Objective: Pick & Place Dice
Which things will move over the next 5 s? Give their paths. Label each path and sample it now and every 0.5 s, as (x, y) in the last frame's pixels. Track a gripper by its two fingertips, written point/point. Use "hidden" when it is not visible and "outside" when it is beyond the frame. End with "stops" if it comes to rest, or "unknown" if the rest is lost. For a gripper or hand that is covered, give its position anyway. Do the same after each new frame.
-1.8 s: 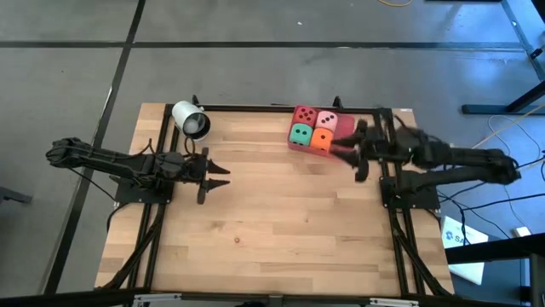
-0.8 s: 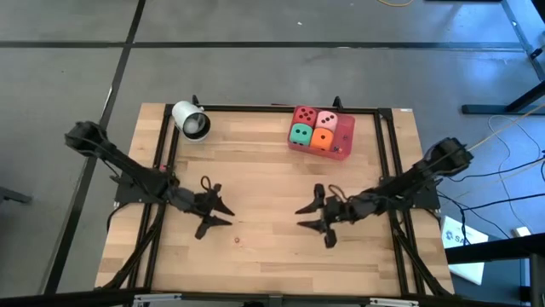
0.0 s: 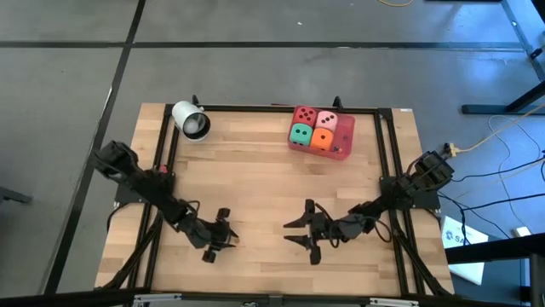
small translucent red die: (237, 240) (237, 240) (237, 240) (241, 227) (248, 205) (254, 189) (260, 184) (266, 184) stops
robot's left gripper: (238, 239)/(235, 248) (239, 241)/(236, 248) (237, 242)/(235, 246) (238, 242)/(237, 244) (248, 216)/(248, 218) (253, 189)/(253, 191) (260, 184)/(260, 186) (268, 185)/(268, 187) stops
robot's right gripper: (284, 236)/(283, 226) (284, 238)/(283, 228) (284, 238)/(283, 228) (284, 238)/(283, 228) (281, 224)/(282, 215) (270, 199)/(271, 192) (268, 184)/(269, 179) stops

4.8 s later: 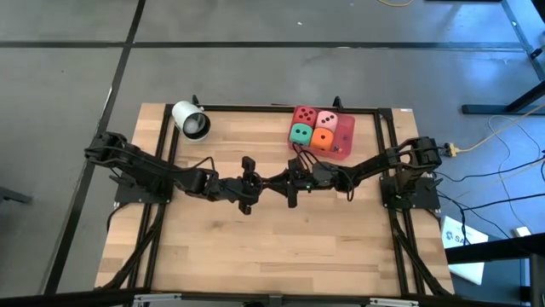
small translucent red die: (267, 182) (266, 184) (266, 185) (266, 184) (272, 177) (294, 164) (319, 156) (337, 156) (343, 154) (347, 151) (346, 141)
robot's left gripper: (270, 183)/(270, 185) (270, 187)/(269, 189) (270, 187)/(269, 192) (269, 190)/(268, 199) (253, 181)/(253, 193) (237, 175)/(237, 187) (229, 161)/(231, 172) (230, 154)/(231, 164) (230, 150)/(231, 159) (230, 148)/(232, 156) (238, 150)/(239, 159)
robot's right gripper: (265, 185)/(266, 181) (265, 185)/(266, 182) (265, 184)/(266, 182) (265, 185)/(266, 183) (267, 184)/(267, 182) (292, 164)/(293, 161) (318, 158)/(319, 155) (337, 156)/(338, 153) (339, 169)/(340, 166) (344, 156)/(345, 154) (345, 140)/(346, 138)

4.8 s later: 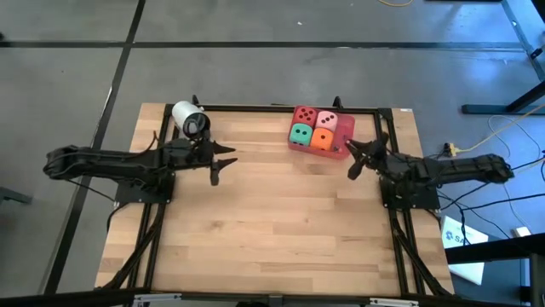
small translucent red die: (347, 142) (343, 138) (339, 134) (337, 134) (336, 136) (334, 137) (333, 139) (333, 143) (333, 147) stops
robot's right gripper: (346, 143)/(348, 141) (344, 133)/(346, 131) (338, 135)/(339, 134) (336, 131)/(338, 129) (338, 141)/(339, 139) (340, 145)/(341, 143) (339, 144)/(340, 142) (339, 146)/(340, 144) (338, 148)/(339, 146) (338, 149)/(341, 144) (338, 147)/(342, 138)

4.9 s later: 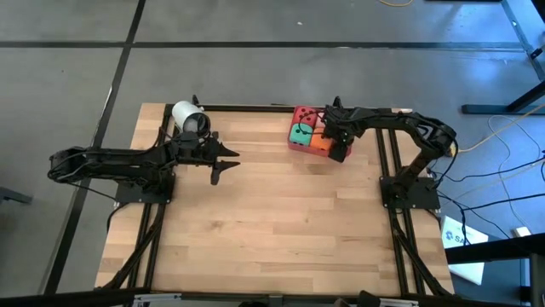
robot's left gripper: (240, 155)/(240, 162) (240, 155)/(240, 162) (240, 154)/(241, 161) (232, 147)/(232, 153) (217, 151)/(217, 151) (217, 154)/(217, 154) stops
robot's right gripper: (339, 149)/(342, 141) (338, 145)/(342, 136) (333, 138)/(337, 131) (332, 131)/(332, 130) (340, 151)/(340, 150) (350, 159)/(350, 159) (346, 161)/(346, 161) (342, 165)/(342, 165) stops

